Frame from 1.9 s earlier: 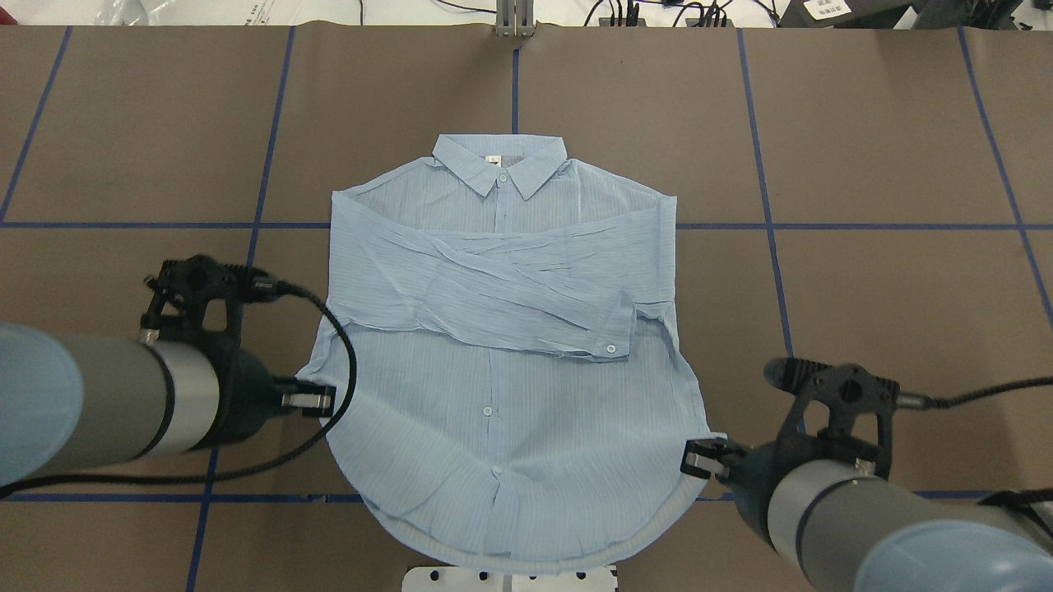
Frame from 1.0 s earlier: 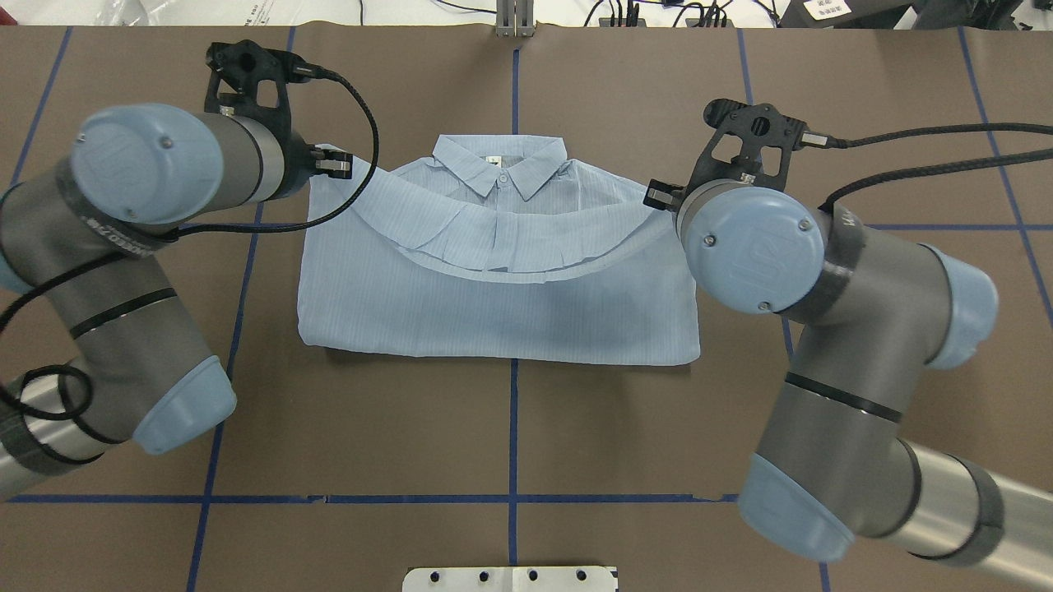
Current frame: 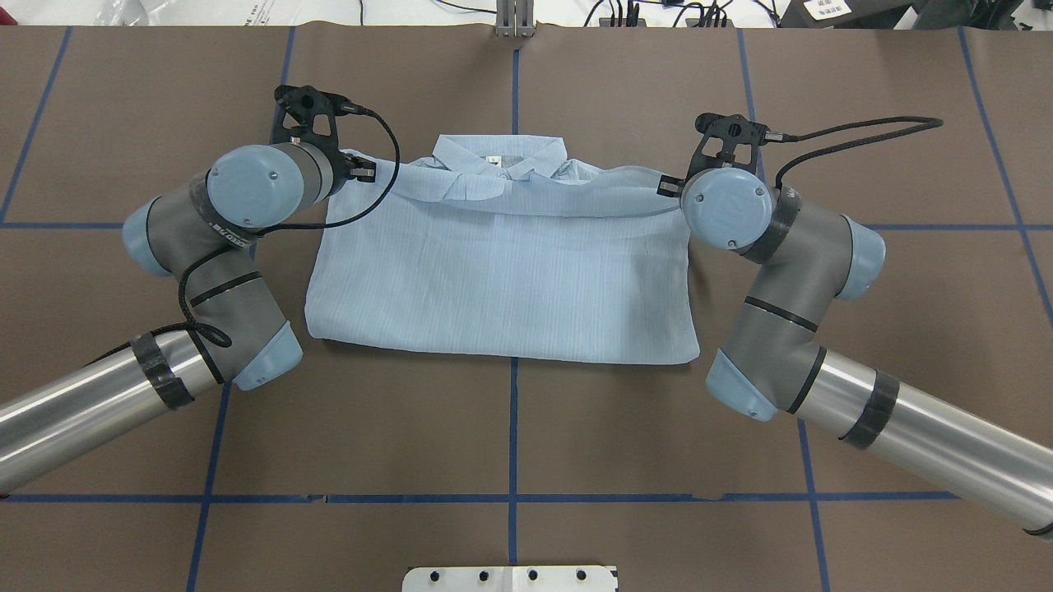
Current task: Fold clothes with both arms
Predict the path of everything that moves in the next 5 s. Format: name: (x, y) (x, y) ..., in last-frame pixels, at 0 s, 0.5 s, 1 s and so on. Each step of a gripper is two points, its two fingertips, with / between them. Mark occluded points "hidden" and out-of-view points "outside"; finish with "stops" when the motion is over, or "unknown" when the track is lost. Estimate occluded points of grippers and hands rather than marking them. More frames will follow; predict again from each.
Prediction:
light blue collared shirt: (502, 260) (502, 259) (502, 258) (502, 258) (502, 258) (502, 258) (502, 258) (496, 256) (469, 249) (427, 232) (413, 207)
robot's left gripper: (351, 161)/(351, 161) (357, 156)/(359, 156) (342, 176)/(384, 188) (274, 233)/(326, 249) (276, 290)/(325, 297) (309, 320)/(337, 323) (323, 329)/(341, 330) (327, 322)/(328, 323) (257, 207)/(258, 208) (288, 76)/(289, 76) (290, 36)/(309, 41)
robot's right gripper: (697, 192)/(697, 192) (679, 185)/(693, 188) (637, 177)/(690, 189) (637, 178)/(694, 191) (637, 178)/(695, 191) (638, 178)/(695, 191) (638, 178)/(696, 191) (639, 179)/(696, 192) (636, 181)/(693, 194) (624, 182)/(681, 195) (602, 187)/(660, 202)

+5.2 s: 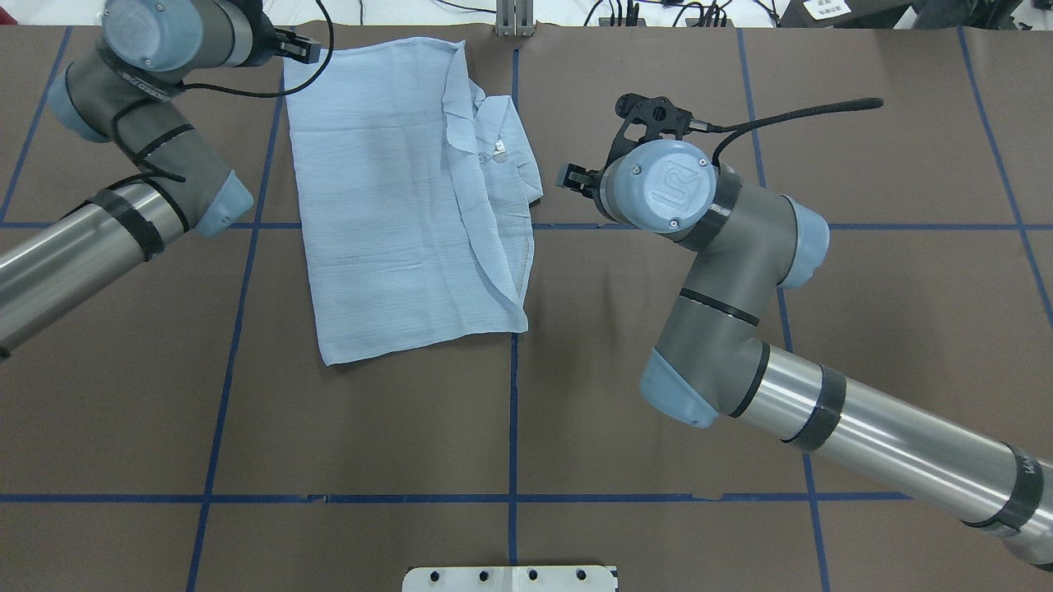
robot's left gripper: (279, 36)/(313, 48) (249, 49)/(302, 72) (241, 53)/(295, 75) (239, 58)/(292, 80) (231, 67)/(284, 89) (233, 70)/(286, 92) (236, 73)/(288, 93) (246, 89)/(297, 105) (265, 146)/(314, 158) (272, 159)/(321, 170) (272, 160)/(320, 171)
robot's right gripper: (579, 185)/(637, 203) (495, 203)/(556, 216) (457, 231)/(514, 221) (474, 279)/(523, 249) (493, 287)/(537, 252) (554, 245)/(597, 209) (599, 201)/(651, 169) (548, 176)/(611, 180) (521, 252)/(566, 294) (495, 303)/(533, 348) (480, 298)/(515, 342)

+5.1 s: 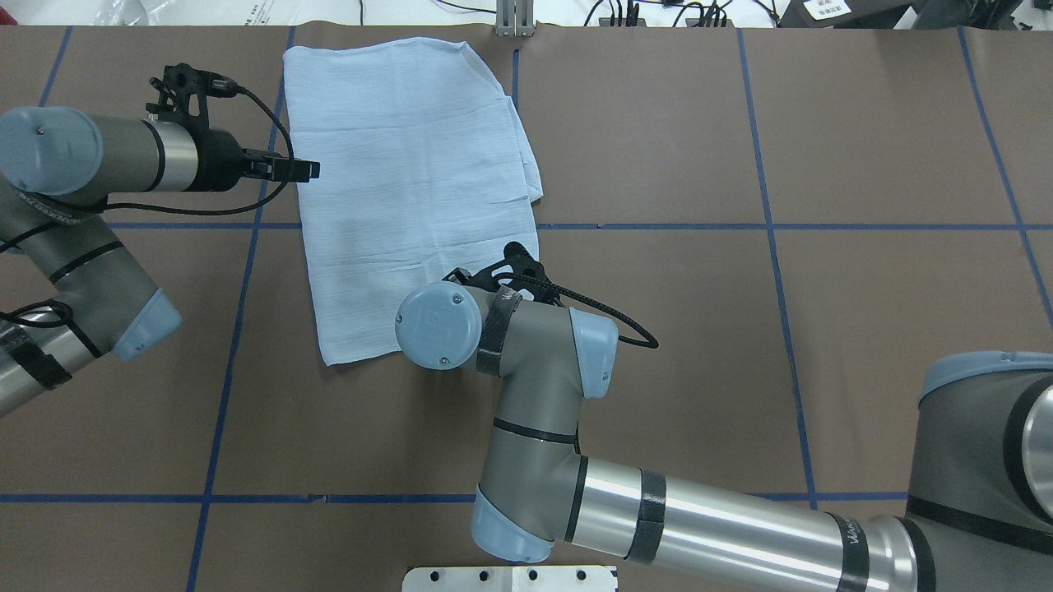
robot's left gripper: (272, 160)/(320, 171) (271, 160)/(319, 171) (271, 161)/(319, 171) (270, 161)/(319, 172) (271, 160)/(319, 171) (271, 161)/(319, 172) (271, 160)/(319, 171) (271, 161)/(319, 172) (232, 200)/(281, 209) (280, 291)/(328, 291) (316, 323)/(354, 318)
robot's right gripper: (480, 297)/(513, 339) (470, 291)/(498, 329) (468, 291)/(495, 327) (474, 299)/(485, 313) (473, 298)/(482, 310) (473, 294)/(483, 306) (468, 293)/(477, 305) (468, 294)/(468, 295) stops

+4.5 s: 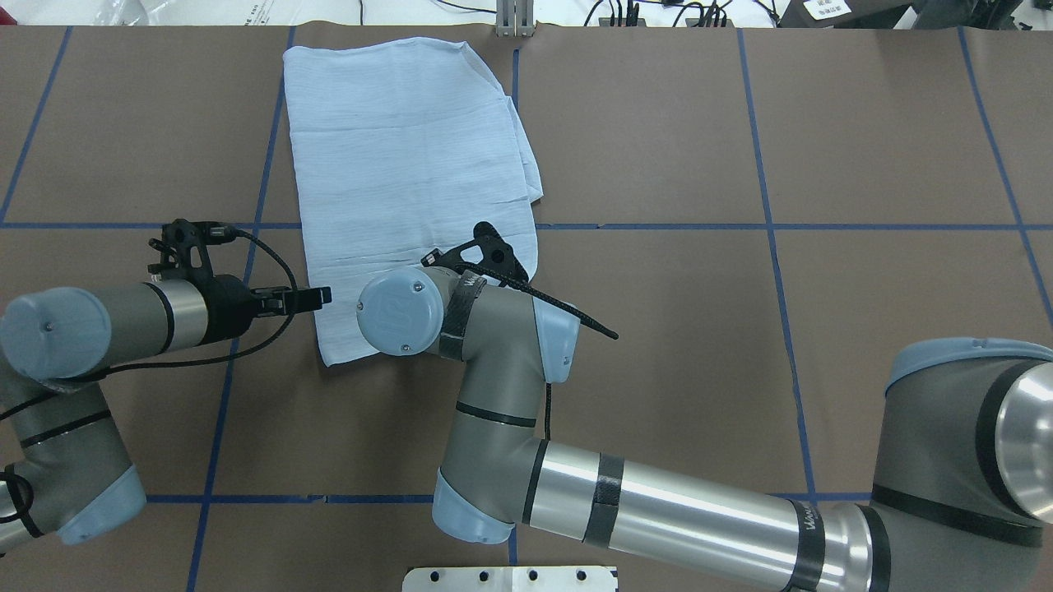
light blue collared shirt: (410, 197) (410, 197) (410, 197) (410, 197) (410, 197) (410, 197) (410, 197) (410, 197) (420, 200) (449, 231) (485, 288)
robot's left gripper: (283, 294)/(331, 294) (319, 324)/(355, 319) (333, 336)/(370, 331) (331, 354)/(372, 349) (323, 361)/(365, 356) (326, 360)/(362, 356) (330, 360)/(359, 356) (332, 359)/(357, 356) (360, 351)/(360, 351) (414, 340)/(414, 340) (464, 404)/(465, 404)
robot's right gripper: (469, 290)/(470, 291) (470, 290)/(471, 291) (470, 290)/(471, 291) (472, 291)/(472, 292) (473, 291)/(474, 292) (473, 291)/(474, 292) (474, 291)/(475, 292) (474, 291)/(475, 292) (487, 294)/(488, 295) (536, 328)/(537, 329) (555, 392)/(556, 393)

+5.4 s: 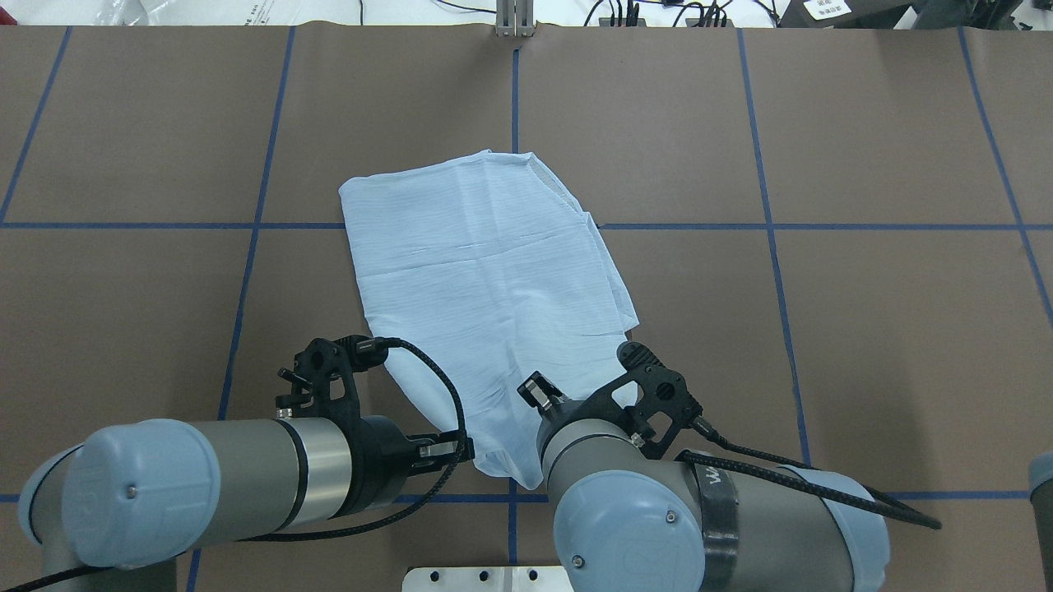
light blue collared shirt: (490, 307) (490, 303) (484, 277) (480, 265) (480, 259) (477, 251) (473, 243) stops
robot's left gripper: (474, 446)/(474, 446) (462, 426)/(463, 426) (427, 303)/(428, 303) (407, 220)/(407, 220) (392, 191)/(393, 191) (377, 185)/(378, 185) (356, 160)/(356, 160) (338, 163)/(343, 164) (313, 160)/(359, 170) (310, 159)/(367, 173) (243, 140)/(303, 164)
robot's right gripper: (558, 404)/(559, 405) (551, 377)/(552, 378) (534, 305)/(535, 306) (500, 237)/(501, 237) (499, 204)/(500, 204) (486, 186)/(486, 187) (475, 165)/(476, 166) (467, 157)/(468, 158) (435, 119)/(479, 142) (453, 120)/(510, 146) (562, 126)/(625, 140)

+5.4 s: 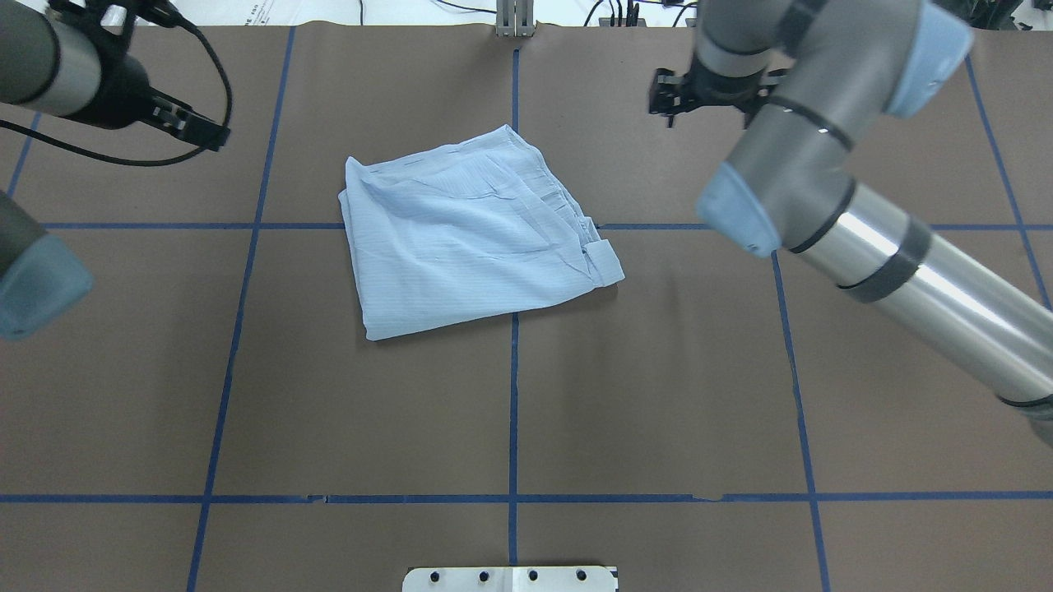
robot's left gripper: (136, 89)/(201, 128) outside/(31, 148) outside outside outside outside outside stops
robot's right gripper: (699, 121)/(770, 118) (957, 124)/(1030, 103) outside outside stops

